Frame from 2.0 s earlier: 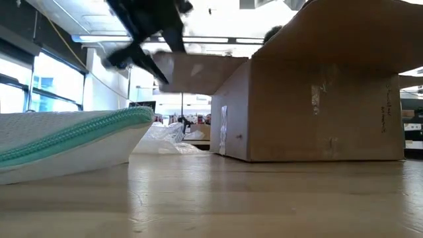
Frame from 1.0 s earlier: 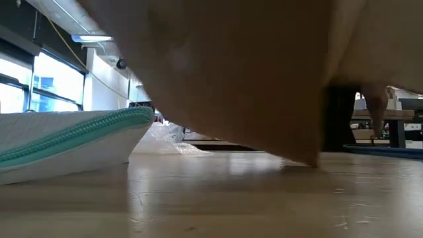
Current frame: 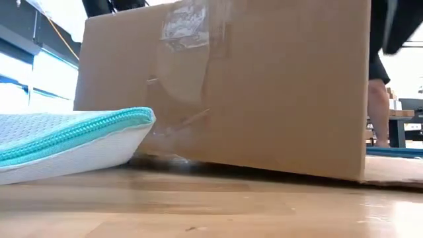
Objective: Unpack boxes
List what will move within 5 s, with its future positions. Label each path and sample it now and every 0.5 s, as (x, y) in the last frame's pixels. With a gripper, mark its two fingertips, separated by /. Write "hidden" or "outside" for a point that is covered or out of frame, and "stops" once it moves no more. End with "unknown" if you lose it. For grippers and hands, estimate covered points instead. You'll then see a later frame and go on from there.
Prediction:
brown cardboard box: (231, 83) (240, 80) (280, 81) (301, 100) stops
robot's left gripper: (120, 82)/(127, 80) (120, 88)/(123, 82) (158, 92)/(159, 89) (92, 85)/(92, 85) (59, 142)/(57, 144) (74, 142)/(60, 145) (67, 135)/(49, 135) (84, 144)/(67, 146) (59, 152)/(51, 152) (101, 70)/(102, 65) outside
robot's right gripper: (385, 71)/(366, 74) (342, 112)/(338, 110) (328, 55)/(337, 53) outside/(308, 10) (302, 31)/(300, 34) (304, 36)/(300, 39) (303, 36)/(300, 39) (304, 36)/(301, 39) (306, 31)/(303, 35) outside/(303, 1) outside

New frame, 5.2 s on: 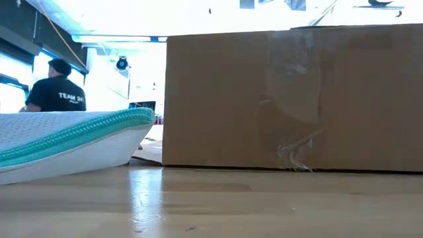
robot's right gripper: outside outside outside outside outside outside outside outside outside/(182, 16) outside outside

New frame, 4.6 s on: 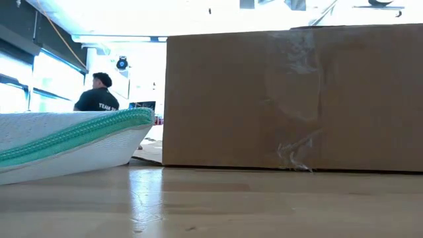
brown cardboard box: (301, 100) (301, 100) (301, 100) (300, 100) (289, 91) (269, 83) (238, 76) (252, 85) (272, 92) (241, 98) (210, 106)
white mesh pouch with teal zipper: (66, 142) (66, 142) (66, 142) (66, 142) (66, 142) (66, 142) (66, 142) (65, 148) (65, 151) (65, 149) (65, 145)
robot's left gripper: outside outside outside (161, 69)/(161, 69) (189, 89)/(189, 89) (170, 25)/(170, 25) (162, 48)/(162, 48) outside (168, 2)/(168, 2) (194, 23)/(194, 23) (201, 49)/(201, 49)
robot's right gripper: outside outside outside/(352, 1) (370, 62)/(373, 67) (349, 79)/(352, 88) (319, 71)/(325, 75) (277, 76)/(282, 78) (292, 38)/(295, 39) (295, 75)/(299, 75) (257, 98)/(261, 97) (219, 51)/(223, 50)

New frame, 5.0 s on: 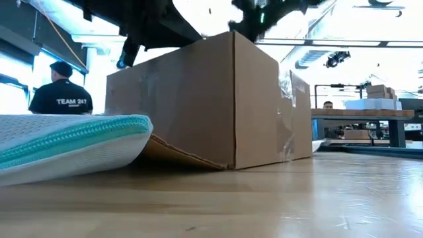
brown cardboard box: (210, 106) (211, 105) (211, 105) (210, 105) (208, 106) (207, 107) (193, 106) (194, 108) (198, 105) stops
black utility knife: hidden hidden (364, 57) (359, 57) (351, 58) (343, 58) (332, 60) (328, 45) (348, 54) (342, 57) (347, 24)
robot's left gripper: (201, 48)/(201, 48) outside (215, 21)/(215, 21) (221, 43)/(221, 43) (231, 37)/(231, 37) (205, 45)/(205, 45) (211, 60)/(211, 60) (216, 72)/(216, 72) (225, 32)/(225, 32) (191, 47)/(191, 47) (200, 56)/(200, 56)
robot's right gripper: (219, 57)/(223, 56) (337, 34)/(336, 38) (374, 72)/(375, 70) (364, 75)/(365, 73) (351, 74)/(352, 73) (350, 73)/(351, 72) (341, 73)/(340, 73) (332, 58)/(327, 63) (364, 74)/(364, 72) (349, 73)/(349, 72) (357, 56)/(347, 60)

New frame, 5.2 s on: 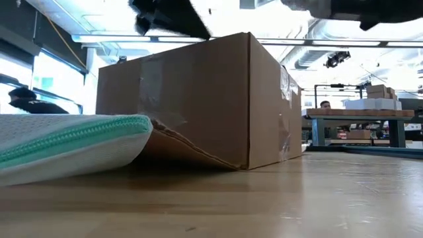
brown cardboard box: (202, 106) (202, 106) (205, 107) (187, 72) (215, 68) (248, 93) (261, 102) (252, 101) (238, 98) (223, 96) (227, 110)
black utility knife: (350, 8) (334, 62) (307, 79) hidden hidden hidden hidden hidden hidden (297, 41) (281, 58)
robot's left gripper: (210, 36)/(210, 36) (160, 52)/(160, 52) (151, 110)/(151, 110) (107, 81)/(107, 81) (146, 41)/(146, 41) (155, 46)/(155, 46) (171, 45)/(171, 45) (190, 94)/(190, 94) (201, 76)/(201, 76) (156, 57)/(156, 57) (150, 66)/(150, 66)
robot's right gripper: (371, 35)/(361, 39) (327, 75)/(332, 81) (294, 92)/(301, 97) (251, 74)/(257, 77) (258, 47)/(264, 48) (270, 43)/(275, 41) outside (360, 69)/(359, 75) (316, 75)/(322, 78) (285, 62)/(291, 62) (273, 83)/(278, 83)

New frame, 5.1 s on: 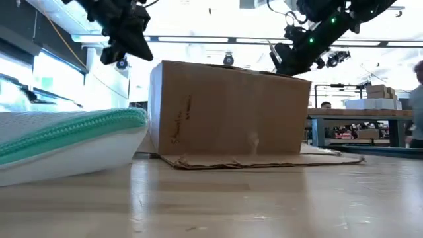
black utility knife: (278, 61) (280, 56) (283, 51) (297, 26) (295, 3) (264, 6) (271, 5) (278, 0) hidden (317, 33) (340, 66)
robot's left gripper: (152, 58)/(152, 58) (134, 83)/(134, 83) (168, 58)/(168, 58) outside outside outside outside outside outside (151, 51)/(159, 46) (188, 70)/(187, 63)
robot's right gripper: (274, 81)/(279, 82) (293, 94)/(298, 93) (283, 86)/(288, 86) (268, 28)/(269, 33) outside outside/(238, 7) (245, 5)/(245, 18) outside outside (348, 69)/(350, 71) (363, 80)/(364, 80)

